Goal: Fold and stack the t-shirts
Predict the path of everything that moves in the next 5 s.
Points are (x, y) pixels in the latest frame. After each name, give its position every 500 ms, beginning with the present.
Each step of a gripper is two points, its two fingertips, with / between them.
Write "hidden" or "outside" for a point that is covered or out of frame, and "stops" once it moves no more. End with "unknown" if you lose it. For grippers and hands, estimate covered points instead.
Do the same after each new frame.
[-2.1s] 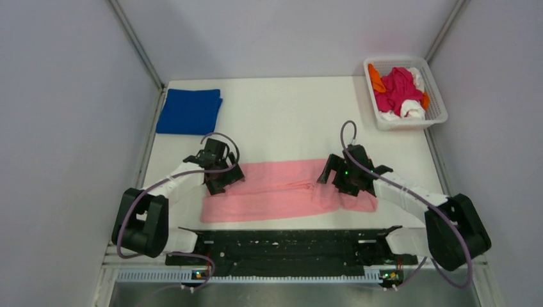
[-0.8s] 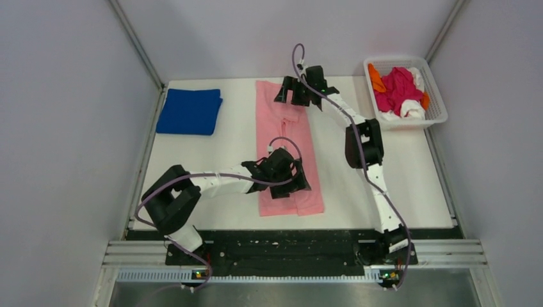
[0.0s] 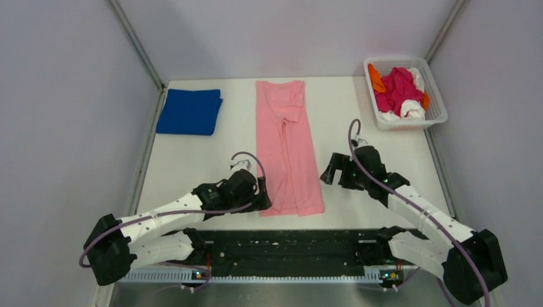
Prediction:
pink t-shirt: (287, 150) (287, 150) (287, 150) (287, 150) (287, 150) (287, 150) (287, 150) (286, 153) (284, 153) (283, 136) (283, 130)
robot's left gripper: (248, 207)/(270, 204) (216, 209)/(239, 198) (204, 209)/(227, 196) (204, 209)/(226, 196) (218, 205)/(242, 196) (255, 214)/(267, 212) (263, 215)/(267, 214) (262, 220)/(262, 220) (269, 198)/(269, 198) (263, 153)/(263, 153) (259, 138)/(259, 138)
robot's right gripper: (321, 177)/(342, 181) (264, 185)/(286, 175) (272, 196)/(293, 184) (284, 197)/(306, 185) (297, 196)/(322, 189) (315, 204)/(329, 205) (317, 208)/(325, 209) (319, 215)/(319, 215) (307, 200)/(308, 200) (308, 152)/(308, 152) (308, 131)/(308, 131)

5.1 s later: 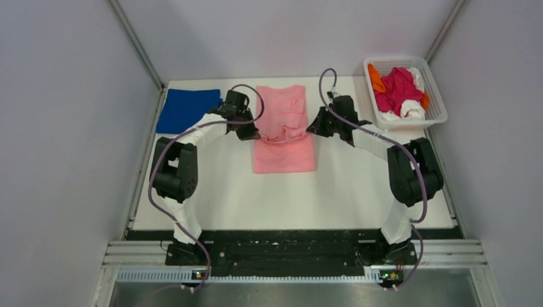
pink t-shirt: (283, 130) (283, 130) (283, 130) (283, 130) (282, 130) (282, 142) (282, 166) (280, 152) (276, 148) (274, 143) (274, 141)
robot's left gripper: (259, 137)/(259, 137) (248, 137)/(267, 129) (240, 164)/(259, 155) (253, 177)/(263, 171) (259, 170)/(259, 170) (255, 182)/(255, 182) (249, 210)/(249, 210) (244, 179)/(244, 179) (241, 147)/(241, 147) (240, 128)/(240, 128) (240, 119)/(240, 119)
robot's right gripper: (308, 130)/(308, 130) (303, 125)/(319, 130) (306, 153)/(324, 157) (310, 168)/(320, 171) (310, 169)/(314, 170) (311, 181)/(311, 182) (313, 209)/(313, 209) (308, 175)/(309, 175) (302, 148)/(302, 148) (301, 129)/(301, 129) (301, 121)/(301, 121)

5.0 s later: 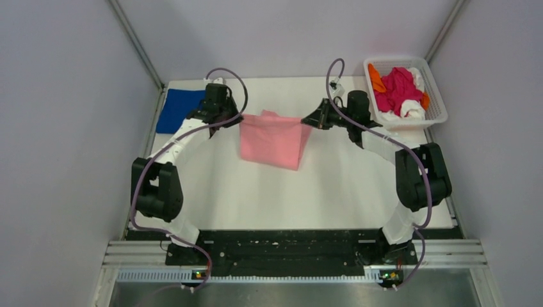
pink t-shirt: (274, 141) (277, 138) (281, 135) (281, 135) (279, 134) (256, 127) (224, 106) (212, 97) (203, 98) (197, 107) (196, 109)
robot's left gripper: (241, 118)/(241, 118) (255, 108)/(255, 108) (256, 109)/(269, 105) (250, 128)/(267, 123) (266, 133)/(266, 133) (237, 118)/(237, 119) (212, 93)/(213, 93) (205, 84)/(205, 84) (194, 83)/(194, 83) (179, 98)/(179, 98) (160, 96)/(182, 92)
robot's right gripper: (302, 121)/(302, 121) (311, 119)/(311, 119) (313, 121)/(320, 124) (321, 118)/(337, 123) (332, 124)/(350, 129) (337, 125)/(356, 129) (338, 124)/(357, 128) (339, 123)/(358, 127) (339, 124)/(359, 128) (340, 124)/(360, 130) (343, 127)/(364, 133)

